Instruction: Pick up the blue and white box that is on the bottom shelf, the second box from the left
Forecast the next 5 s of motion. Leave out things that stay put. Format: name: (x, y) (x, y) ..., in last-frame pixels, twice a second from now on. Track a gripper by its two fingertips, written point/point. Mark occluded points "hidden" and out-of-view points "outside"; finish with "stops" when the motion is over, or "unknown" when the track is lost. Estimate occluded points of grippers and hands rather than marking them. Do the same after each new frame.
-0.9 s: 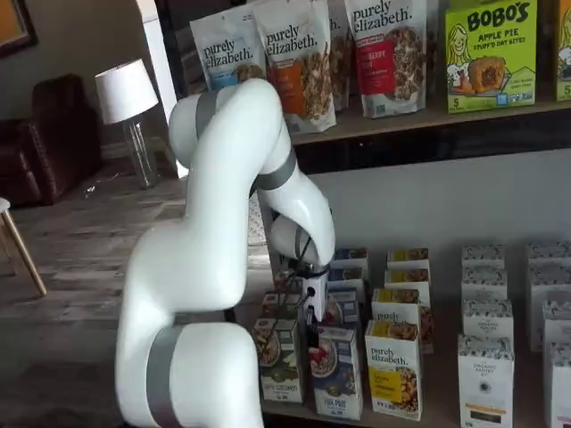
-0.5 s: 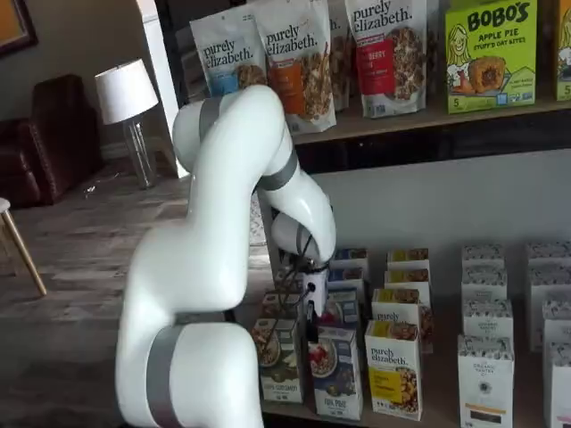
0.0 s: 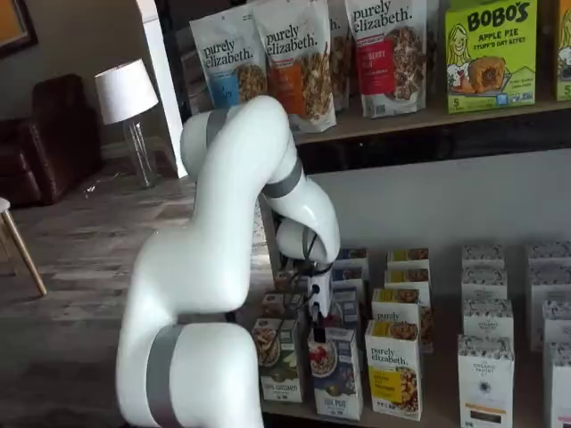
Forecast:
gripper: (320, 338)/(326, 311) (324, 341)/(329, 316) (325, 348)/(331, 323) (327, 351)/(332, 327) (327, 354)/(332, 330) (328, 353)/(333, 335) (329, 352)/(333, 334) (329, 351)/(333, 334) (329, 351)/(333, 337) (326, 350)/(329, 336) (318, 350)/(322, 336)

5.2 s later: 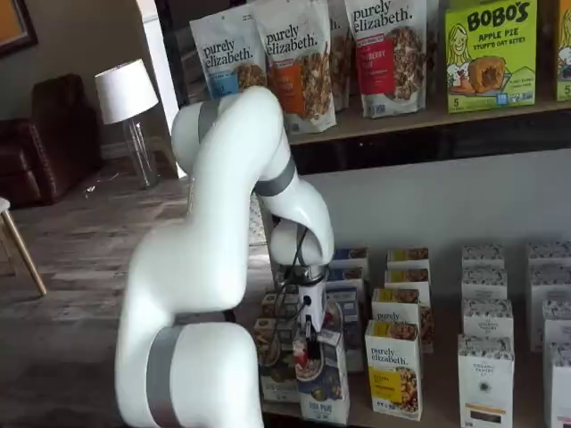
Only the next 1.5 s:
blue and white Flax Plus box: (322, 377) (316, 385) (305, 376) (293, 356)
gripper: (315, 352)/(319, 338) (309, 362)/(313, 347) (297, 351)/(302, 336) (284, 330)/(290, 315)

